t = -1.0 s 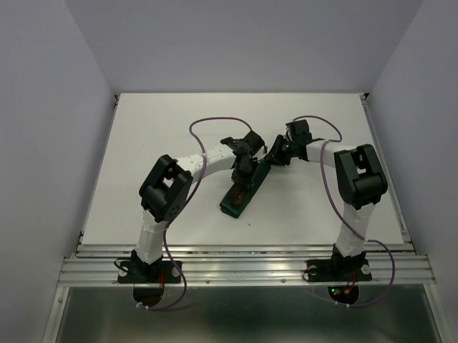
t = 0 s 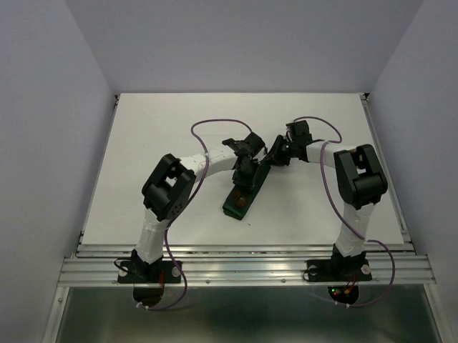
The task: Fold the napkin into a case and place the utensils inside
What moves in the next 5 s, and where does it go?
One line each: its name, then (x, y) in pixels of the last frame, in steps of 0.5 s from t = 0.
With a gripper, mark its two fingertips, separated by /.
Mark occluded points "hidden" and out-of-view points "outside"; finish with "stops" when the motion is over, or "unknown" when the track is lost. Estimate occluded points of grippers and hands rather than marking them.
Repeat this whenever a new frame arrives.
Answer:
robot's left gripper: (246, 190)/(251, 192) (244, 193)/(249, 195) (245, 194)/(248, 195) (246, 198)/(250, 199) (246, 196)/(248, 197) (247, 194)/(249, 195) (245, 193)/(251, 195) (244, 191)/(252, 194) (235, 202)/(244, 206) (236, 205)/(247, 209) (236, 205)/(247, 209)

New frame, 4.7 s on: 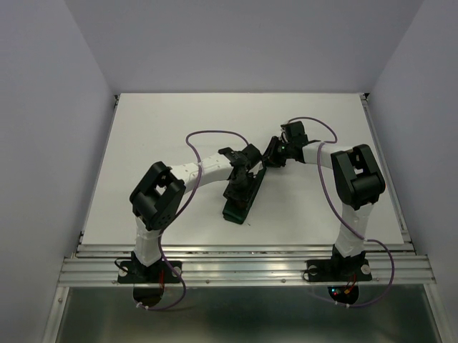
robot's left gripper: (236, 205)/(247, 209) (237, 205)/(247, 209) (237, 204)/(246, 208) (238, 203)/(247, 206) (237, 203)/(247, 207) (238, 204)/(248, 208) (239, 204)/(247, 207) (240, 200)/(248, 204) (237, 197)/(249, 203) (227, 159)/(241, 163) (213, 121)/(229, 121)
robot's right gripper: (258, 163)/(260, 164) (258, 163)/(260, 164) (258, 163)/(260, 164) (258, 163)/(260, 164) (258, 163)/(260, 164) (258, 163)/(260, 164) (258, 163)/(260, 164) (258, 163)/(260, 164) (254, 156)/(266, 163) (284, 138)/(302, 149) (312, 141)/(333, 152)

